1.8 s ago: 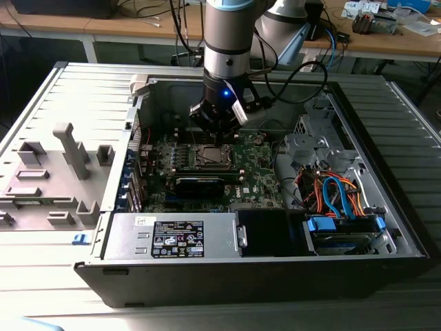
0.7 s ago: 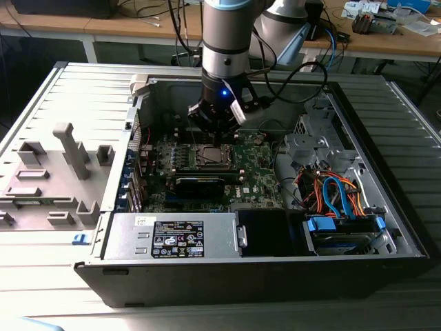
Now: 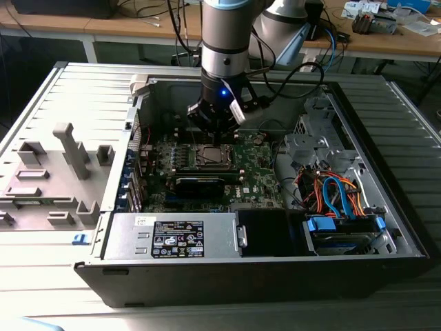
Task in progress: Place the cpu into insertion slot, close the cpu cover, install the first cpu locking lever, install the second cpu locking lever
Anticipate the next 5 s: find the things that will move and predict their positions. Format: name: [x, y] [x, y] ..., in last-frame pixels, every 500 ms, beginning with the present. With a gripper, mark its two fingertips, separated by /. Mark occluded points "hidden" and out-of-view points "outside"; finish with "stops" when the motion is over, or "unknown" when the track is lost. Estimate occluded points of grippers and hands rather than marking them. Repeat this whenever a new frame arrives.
gripper: [217, 144]/[217, 144] [216, 144]/[216, 144] [216, 144]/[215, 144] [215, 144]/[214, 144] [213, 144]/[213, 144] [212, 144]/[211, 144] [211, 144]/[211, 144] [211, 144]/[211, 144] [210, 144]/[210, 144] [206, 144]/[206, 144] [205, 143]/[205, 143]

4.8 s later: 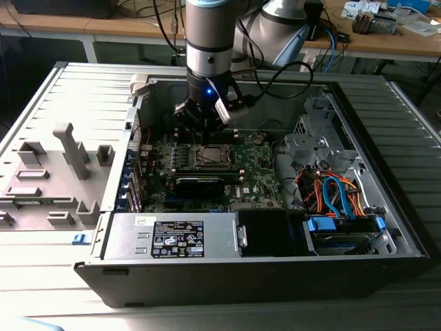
gripper: [206, 144]/[205, 144] [204, 143]/[204, 143] [202, 142]/[202, 142] [201, 142]/[200, 142] [199, 141]/[199, 141] [198, 140]/[198, 140] [197, 139]/[197, 139] [197, 137]/[196, 137] [195, 136]/[195, 136] [184, 129]/[184, 129] [184, 127]/[184, 127]

